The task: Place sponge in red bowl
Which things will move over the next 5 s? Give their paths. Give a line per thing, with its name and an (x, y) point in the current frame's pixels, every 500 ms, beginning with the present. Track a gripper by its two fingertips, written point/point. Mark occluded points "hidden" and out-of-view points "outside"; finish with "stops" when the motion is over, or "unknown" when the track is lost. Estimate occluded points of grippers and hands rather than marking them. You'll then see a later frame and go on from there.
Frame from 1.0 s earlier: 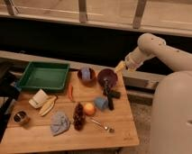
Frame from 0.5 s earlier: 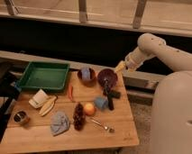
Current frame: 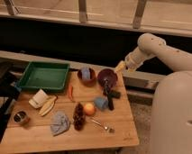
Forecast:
robot's right gripper: (116, 71)/(129, 73) (116, 71)/(129, 73) (116, 71)/(129, 73) (116, 71)/(129, 73) (109, 68)/(122, 69) (89, 63)/(102, 63) (88, 63)/(101, 63) (85, 66)/(97, 65) (82, 68)/(94, 67) (81, 68)/(93, 67) (82, 71)/(93, 71)

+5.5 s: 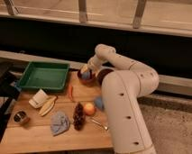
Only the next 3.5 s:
blue sponge: (86, 74) (85, 74) (85, 74) (85, 70) (85, 66) (85, 68) (84, 70) (84, 72)
robot's right gripper: (83, 71)/(94, 72) (82, 73)/(93, 73) (84, 73)/(87, 73) (86, 70)/(87, 70) (87, 62)/(88, 62) (87, 58)/(88, 58) (84, 66)/(89, 67) (79, 70)/(92, 70)

